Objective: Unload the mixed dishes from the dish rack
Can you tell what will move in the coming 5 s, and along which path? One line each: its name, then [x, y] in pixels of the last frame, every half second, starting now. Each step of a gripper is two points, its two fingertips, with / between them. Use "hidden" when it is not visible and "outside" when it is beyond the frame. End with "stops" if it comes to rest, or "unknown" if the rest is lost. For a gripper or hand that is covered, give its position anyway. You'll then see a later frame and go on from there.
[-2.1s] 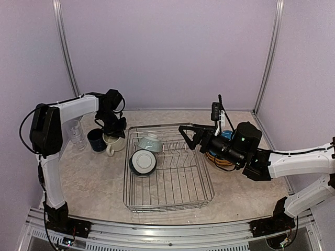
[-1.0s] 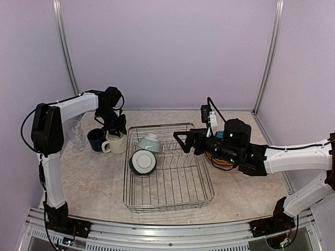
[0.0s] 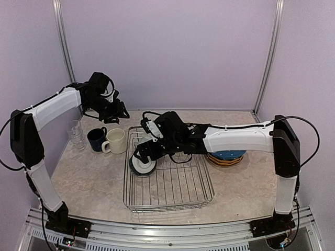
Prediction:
dark teal and white bowl: [143, 163] [143, 163] [143, 163] [143, 164] [143, 163] [143, 163] [143, 163] [143, 163] [143, 164] [145, 166] [148, 183]
robot's left gripper: [119, 121]/[129, 117] [121, 122]/[131, 117] [122, 122]/[132, 118] [122, 122]/[133, 118] [123, 123]/[133, 118] [122, 120]/[136, 115] [119, 119]/[134, 113] [118, 118]/[133, 113] [118, 118]/[133, 112] [120, 116]/[134, 111] [128, 116]/[143, 110]
robot's right gripper: [135, 154]/[152, 147] [133, 155]/[148, 149] [137, 156]/[149, 151] [139, 157]/[151, 152] [146, 165]/[158, 160] [133, 153]/[152, 145] [137, 159]/[157, 148] [145, 163]/[166, 153] [151, 164]/[172, 155] [159, 169]/[180, 160] [167, 178]/[187, 168]

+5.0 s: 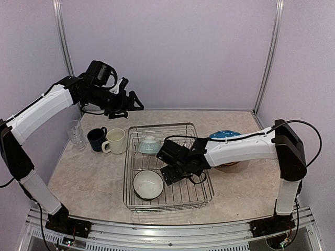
dark teal and white bowl: [148, 185] [145, 184] [145, 184] [148, 181] [163, 158] [169, 143] [165, 144] [158, 142] [151, 130] [141, 124] [114, 143]
robot's left gripper: [128, 114]/[143, 108] [126, 105]/[141, 100] [123, 116]/[140, 113] [123, 115]/[139, 112] [135, 119]/[150, 116] [154, 137]/[165, 137] [154, 143]/[156, 143] [151, 146]/[153, 147] [149, 141]/[150, 142] [121, 120]/[123, 120] [88, 152]/[89, 152]
robot's right gripper: [167, 176]/[188, 167] [157, 172]/[178, 165] [150, 181]/[160, 177] [158, 176]/[159, 176] [177, 151]/[177, 151] [182, 140]/[183, 139] [176, 138]/[177, 138] [168, 142]/[180, 139] [173, 132]/[197, 128] [196, 125]/[218, 123] [194, 129]/[215, 125]

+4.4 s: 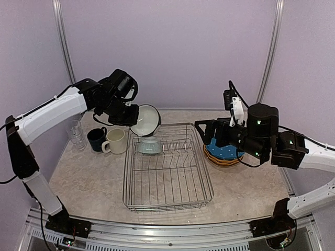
dark teal and white bowl: [146, 121] [119, 139] [100, 155] [107, 162] [108, 165] stops
robot's left gripper: [134, 123]/[135, 123] [88, 143]/[90, 142] [91, 162]/[93, 161] [99, 170]/[100, 170] [94, 173]/[101, 170] [80, 142]/[97, 129] [107, 86]/[122, 78] [99, 98]/[115, 91] [95, 98]/[110, 88] stops
robot's right gripper: [195, 124]/[217, 121] [195, 129]/[216, 125] [194, 132]/[214, 128] [194, 133]/[214, 130] [191, 137]/[211, 133] [191, 142]/[212, 137] [175, 149]/[196, 144] [154, 151]/[171, 136] [150, 157]/[158, 136] [148, 153]/[153, 132] [147, 156]/[150, 136]

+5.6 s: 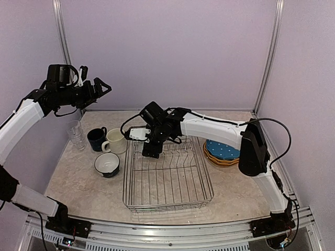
pale green bowl: [150, 145] [150, 145] [150, 143] [150, 140] [150, 138] [153, 129] [164, 123] [168, 121] [161, 120] [158, 120] [133, 133]
robot's left gripper: [96, 98]/[110, 89] [96, 98]/[111, 89] [97, 99]/[111, 90] [97, 100]/[112, 90] [98, 101]/[112, 91] [98, 101]/[112, 91] [105, 103]/[117, 93] [143, 121]/[151, 113] [150, 126]/[156, 122] [152, 130]/[153, 129] [131, 135]/[132, 135]
robot's right gripper: [146, 156]/[149, 137] [146, 155]/[149, 137] [147, 152]/[150, 135] [148, 150]/[150, 136] [147, 148]/[152, 135] [148, 138]/[155, 125] [157, 122]/[169, 114] [169, 120]/[178, 123] [166, 111]/[169, 117] [164, 120]/[167, 125] [180, 115]/[190, 117]

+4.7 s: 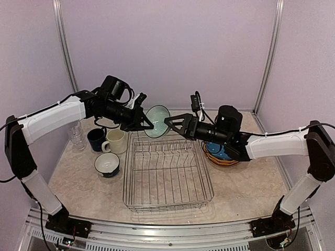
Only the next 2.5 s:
pale green bowl: [158, 121] [121, 139] [105, 151] [107, 161] [105, 163] [105, 163]
robot's left gripper: [151, 128]/[152, 127] [110, 148]/[111, 147] [95, 160]/[97, 160] [97, 166]/[100, 165] [85, 160]/[101, 149] [51, 105]/[63, 90]
robot's right gripper: [166, 120]/[171, 125] [189, 120]/[201, 119] [200, 127]/[213, 123] [207, 126]/[221, 123] [233, 114]/[250, 112] [270, 93]/[287, 93]

